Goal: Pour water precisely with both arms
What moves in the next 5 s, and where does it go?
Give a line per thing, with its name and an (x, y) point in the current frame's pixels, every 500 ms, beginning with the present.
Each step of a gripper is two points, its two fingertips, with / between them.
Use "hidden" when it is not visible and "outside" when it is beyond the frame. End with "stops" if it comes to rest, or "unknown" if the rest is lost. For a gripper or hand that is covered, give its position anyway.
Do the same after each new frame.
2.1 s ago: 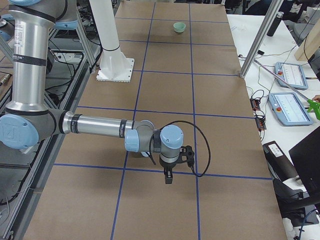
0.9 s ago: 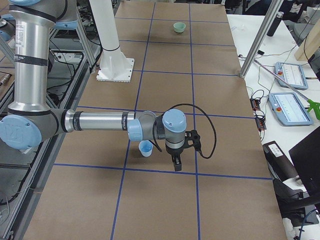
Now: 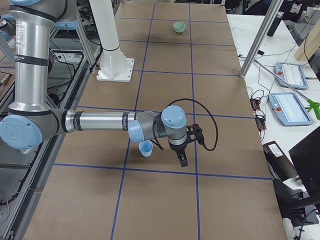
light green bowl: (179, 27) (179, 27) (179, 27) (179, 27) (180, 28) (183, 30) (184, 37) (179, 52) (175, 62) (172, 71) (172, 71)
robot's left gripper: outside/(185, 0) (185, 9)/(182, 12) (182, 17)/(180, 21) (180, 23)/(179, 26) (180, 25)/(180, 26) (184, 27)/(184, 27) (186, 32)/(186, 32) (180, 49)/(180, 49) (174, 64)/(174, 64) (174, 66)/(173, 66) (177, 57)/(176, 61)

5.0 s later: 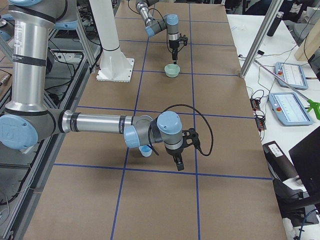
robot's left gripper: (177, 57)/(176, 62) (180, 35)/(177, 40) (188, 13)/(183, 18) outside/(184, 3) outside stops
robot's right gripper: (175, 150)/(180, 166) (176, 139)/(178, 156) (165, 120)/(163, 135) (160, 106)/(155, 120) (160, 106)/(153, 117) (159, 115)/(149, 125) (157, 129)/(146, 138) (152, 134)/(141, 142) (149, 137)/(137, 144) (147, 137)/(135, 145) (148, 141)/(136, 149)

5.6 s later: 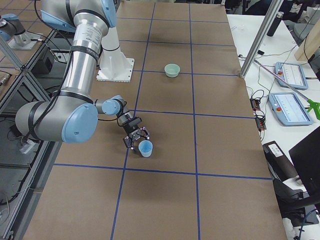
light blue cup: (146, 149) (146, 150) (147, 152) (149, 152) (158, 148) (168, 144) (177, 130) (185, 116) (189, 102) (187, 89) (183, 81)
robot's left gripper: outside outside outside outside outside outside outside/(177, 0) outside stops
robot's right gripper: (149, 145)/(137, 153) (150, 147)/(138, 155) (152, 152)/(139, 159) (154, 154)/(144, 161) (161, 154)/(151, 160) (175, 146)/(165, 151) (190, 132)/(182, 138) (194, 117)/(191, 124) (192, 100)/(193, 107) (188, 84)/(191, 91) (177, 71)/(183, 77)

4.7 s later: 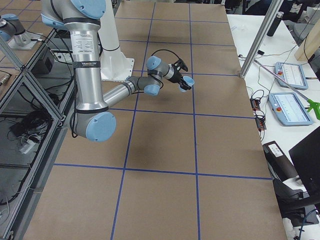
light blue cup: (186, 84) (181, 80) (176, 75) (171, 71) (168, 69) (166, 68) (165, 67) (163, 65) (162, 64) (163, 62) (168, 60)
robot's right gripper: (184, 78)/(188, 84) (174, 69)/(180, 74) (168, 68)/(175, 72) (168, 68)/(174, 72) (167, 67)/(173, 70) (165, 66)/(172, 70) (163, 65)/(170, 69) (161, 65)/(167, 69) (161, 64)/(167, 68) (162, 62)/(168, 66) (167, 59)/(172, 64)

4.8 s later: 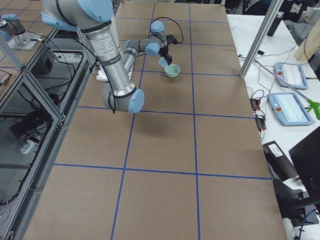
light blue cup: (165, 61) (174, 59) (180, 68) (184, 79) (189, 90) (189, 103) (187, 116) (186, 124) stops
robot's right gripper: (165, 60)/(170, 65) (173, 58)/(177, 64) (180, 61)/(182, 68) (189, 74)/(190, 81) (194, 91)/(193, 98) (194, 110)/(192, 118) (192, 122)/(190, 131) (189, 123)/(188, 131) (191, 122)/(189, 130) (192, 117)/(190, 128) (196, 112)/(195, 123)

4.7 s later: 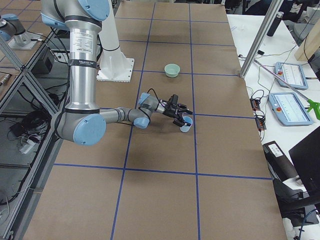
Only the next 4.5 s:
robot's left gripper: outside outside outside outside (188, 1)/(186, 4) (188, 14)/(187, 17) (184, 29)/(182, 31) (178, 44)/(177, 49) (172, 57)/(172, 63) (172, 63)/(172, 69)
robot's right gripper: (193, 114)/(191, 125) (199, 112)/(199, 123) (203, 119)/(205, 131) (199, 138)/(204, 151) (190, 149)/(197, 165) (179, 155)/(183, 173) (177, 156)/(181, 174) stops

